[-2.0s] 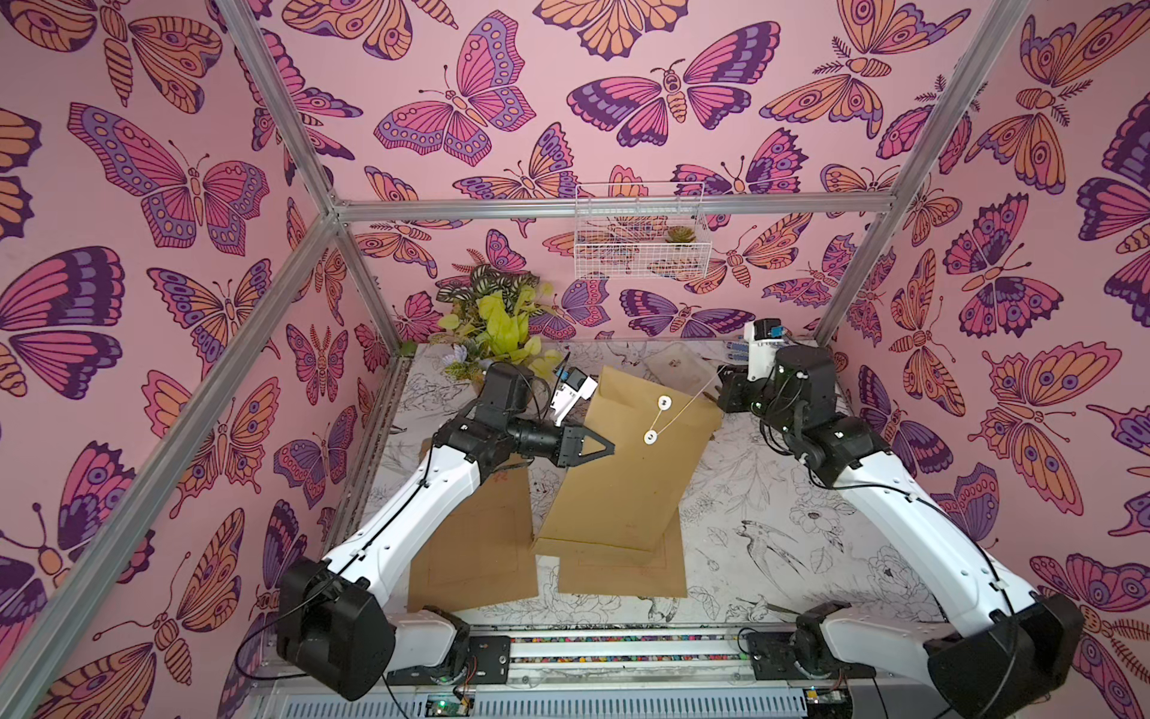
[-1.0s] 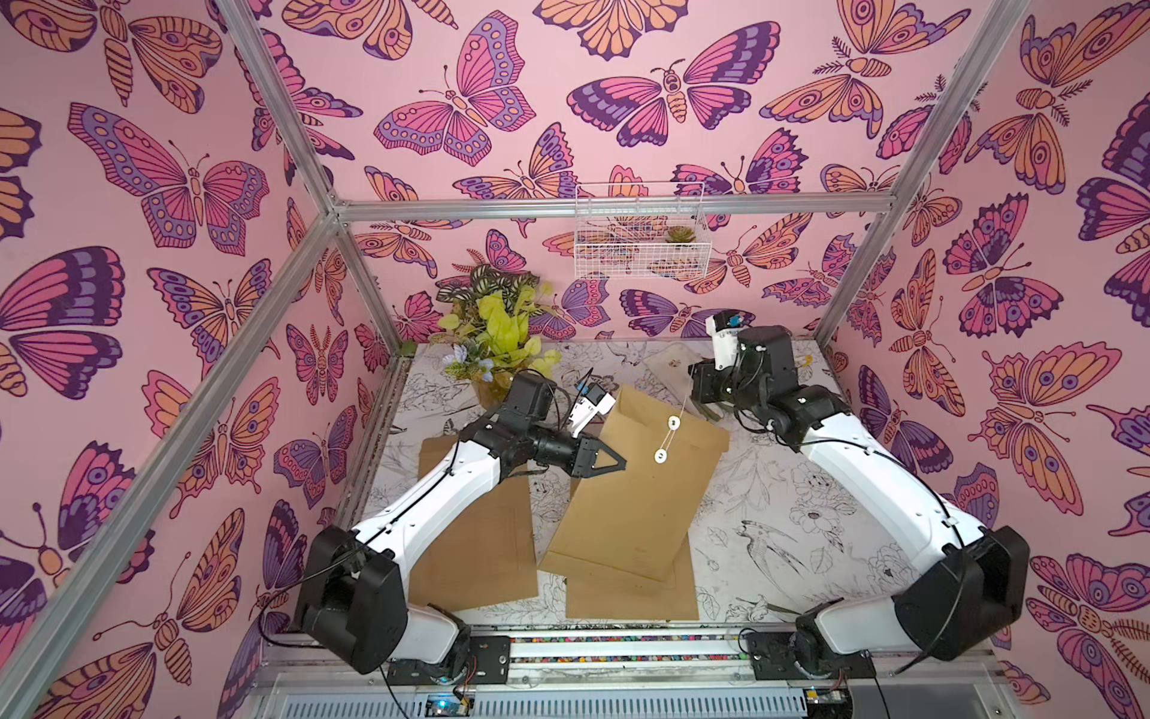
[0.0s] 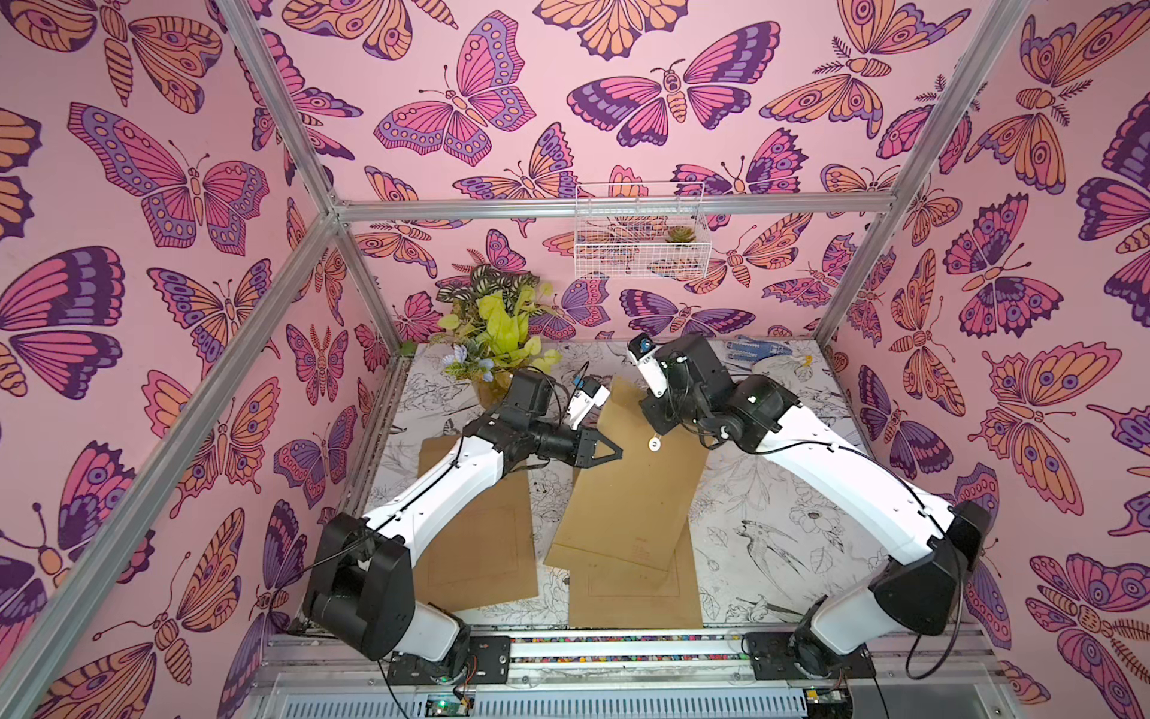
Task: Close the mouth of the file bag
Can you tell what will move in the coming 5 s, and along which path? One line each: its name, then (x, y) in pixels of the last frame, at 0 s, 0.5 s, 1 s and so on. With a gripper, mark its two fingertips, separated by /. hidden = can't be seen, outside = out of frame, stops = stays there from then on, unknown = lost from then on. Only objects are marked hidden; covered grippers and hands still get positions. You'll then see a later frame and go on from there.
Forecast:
brown paper file bag with string closure: (631, 487) (628, 481) (626, 474) (624, 467) stops
robot's left gripper: (621, 454)/(622, 454) (621, 449)/(621, 449) (617, 446)/(618, 446) (618, 441)/(618, 441) (615, 430)/(616, 430) (614, 429)/(614, 429) (612, 428)/(612, 428) (612, 428)/(612, 428) (611, 430)/(611, 431) (610, 433)/(610, 433) (614, 440)/(614, 440)
robot's right gripper: (651, 393)/(651, 393) (628, 410)/(628, 410) (642, 428)/(642, 428) (646, 430)/(646, 430) (648, 437)/(648, 437) (668, 431)/(668, 431) (678, 430)/(678, 430) (659, 439)/(659, 439) (674, 431)/(674, 431) (698, 402)/(698, 402) (696, 391)/(696, 391)

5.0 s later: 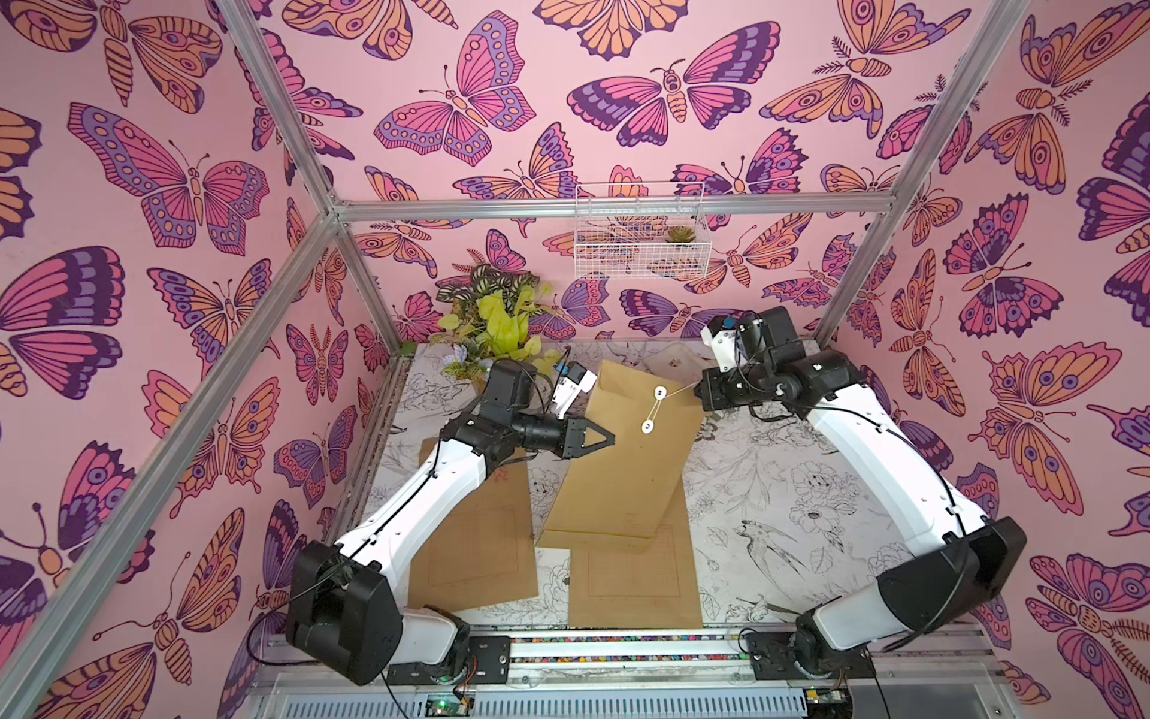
brown paper file bag with string closure: (624, 458) (624, 460) (629, 473) stops
robot's right gripper: (696, 392)/(696, 392) (694, 394)/(695, 394) (683, 382)/(683, 382) (667, 385)/(667, 385) (676, 394)/(676, 394) (647, 400)/(648, 400) (645, 434)/(645, 433) (663, 433)/(664, 433) (653, 427)/(659, 426) (656, 431)/(658, 431) (634, 434)/(635, 434)

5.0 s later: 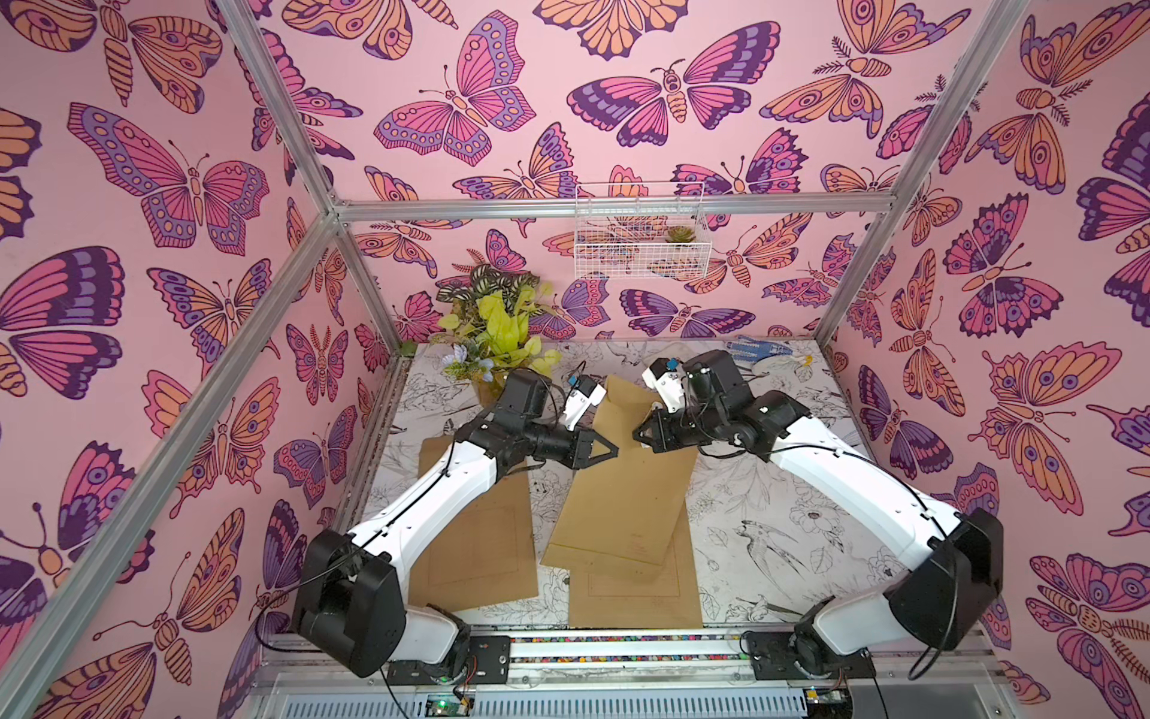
robot's right gripper: (634, 434)/(635, 434) (651, 443)/(655, 443) (660, 444)/(666, 444) (659, 430)/(660, 430) (642, 436)/(642, 436) (656, 432)/(656, 432) (665, 419)/(665, 419) (656, 393)/(656, 393) (632, 407)/(632, 407) (642, 439)/(642, 439) (663, 438)/(663, 438)

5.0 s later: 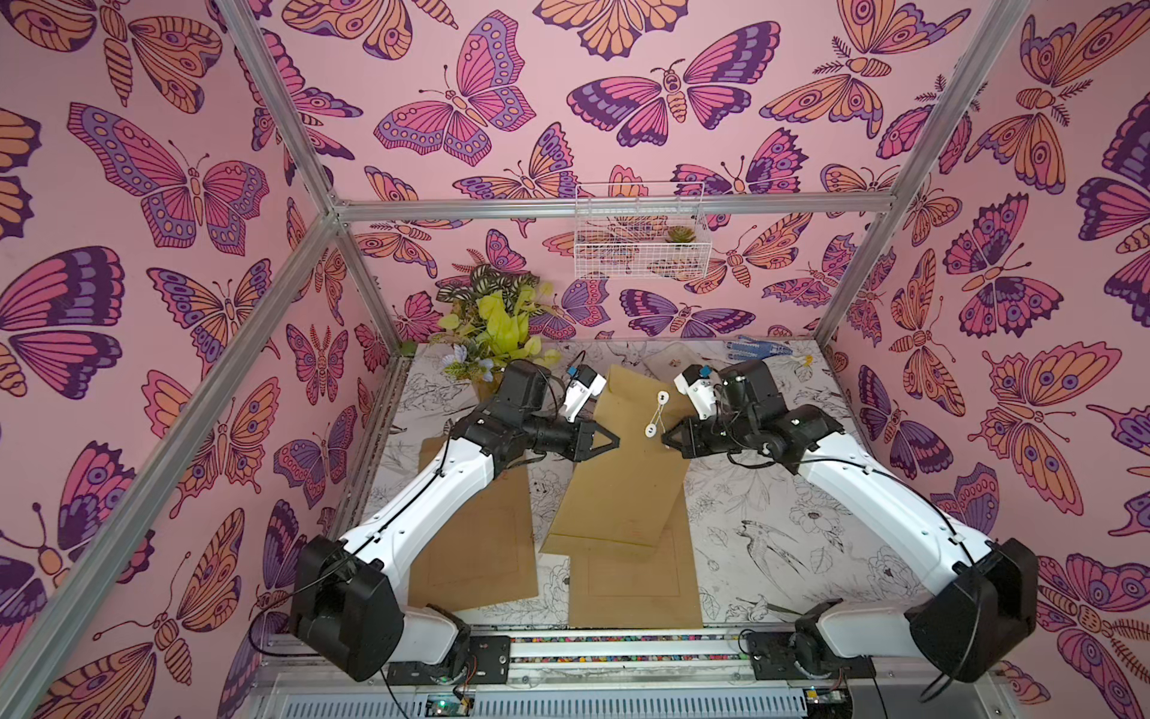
brown paper file bag with string closure: (625, 466) (625, 466) (627, 464) (628, 469) (626, 462) (620, 448) (692, 457) (764, 467) (785, 482) stops
robot's left gripper: (618, 442)/(619, 442) (618, 441)/(618, 442) (619, 443)/(619, 444) (620, 447)/(620, 447) (618, 446)/(619, 447) (612, 426)/(612, 426) (679, 399)/(679, 399) (752, 431)/(752, 431) (734, 451)/(759, 451) (671, 429)/(707, 441) (551, 473)/(593, 476)
robot's right gripper: (663, 438)/(663, 438) (688, 419)/(688, 419) (697, 392)/(697, 392) (664, 384)/(664, 384) (647, 409)/(648, 409) (651, 437)/(662, 432) (762, 379)/(785, 383) (774, 380)/(799, 385) (766, 402)/(791, 408) (753, 419)/(778, 428) (690, 507)/(714, 515)

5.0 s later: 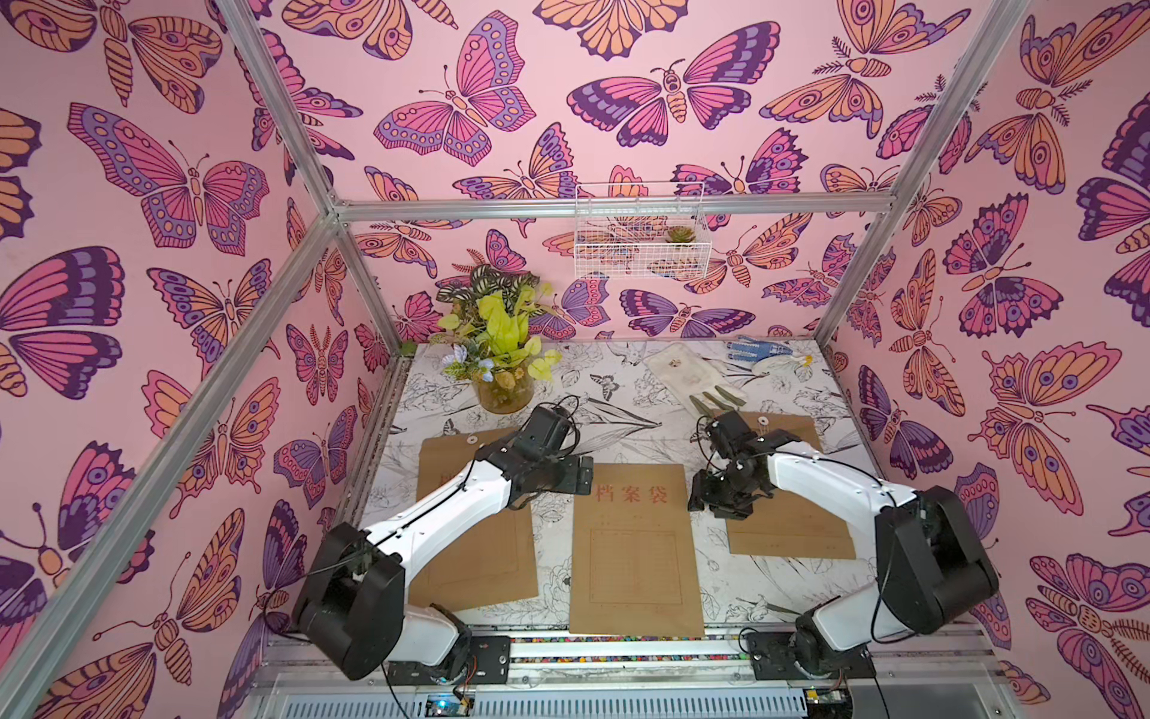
brown paper file bag with red characters: (634, 548) (634, 548) (632, 544) (629, 539) (630, 536) (631, 502) (628, 469) (625, 446) (624, 409) (620, 373) (617, 348)
robot's left gripper: (551, 473)/(593, 476) (570, 531)/(599, 532) (579, 530)/(600, 529) (577, 523)/(597, 520) (575, 521)/(596, 519) (565, 466)/(597, 474) (618, 478)/(649, 505) (621, 469)/(627, 475) (582, 427)/(583, 427) (573, 401)/(573, 401) (572, 394)/(573, 394)
robot's right gripper: (690, 507)/(714, 515) (685, 526)/(711, 536) (669, 517)/(686, 528) (660, 509)/(671, 517) (682, 516)/(682, 516) (677, 479)/(678, 480) (668, 443)/(668, 443) (659, 421)/(659, 421) (683, 363)/(688, 375) (688, 371)/(699, 388) (674, 351)/(678, 354)

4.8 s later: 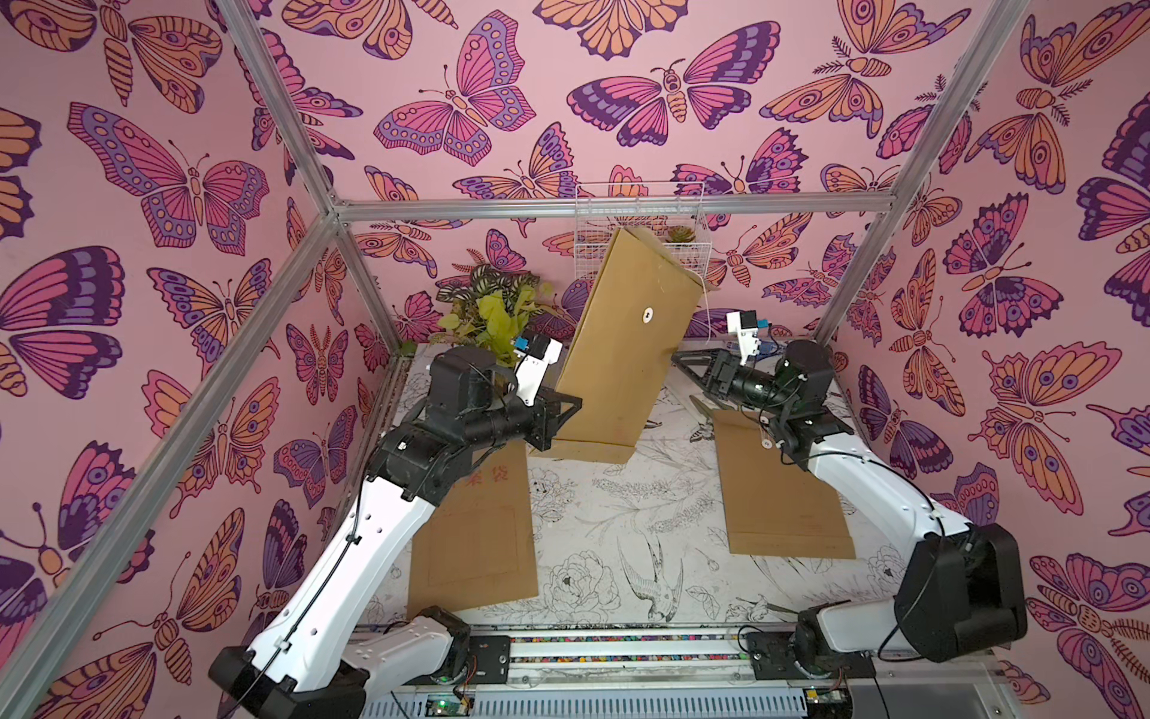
brown paper file bag with red characters: (618, 351) (616, 345) (624, 354) (629, 390) (626, 404) (624, 417) (595, 394) stops
robot's left gripper: (580, 402)/(580, 402) (579, 400)/(579, 400) (576, 405)/(576, 406) (573, 360)/(582, 363) (582, 356)/(586, 361) (590, 367)/(590, 368) (566, 365)/(566, 365) stops
robot's right gripper: (673, 356)/(680, 364) (669, 341)/(671, 344) (667, 328)/(666, 328) (671, 360)/(671, 360) (666, 381)/(666, 381) (662, 376)/(662, 375) (688, 389)/(695, 393) (663, 364)/(672, 367) (622, 370)/(630, 375) (636, 435)/(647, 436) (624, 423)/(636, 414)

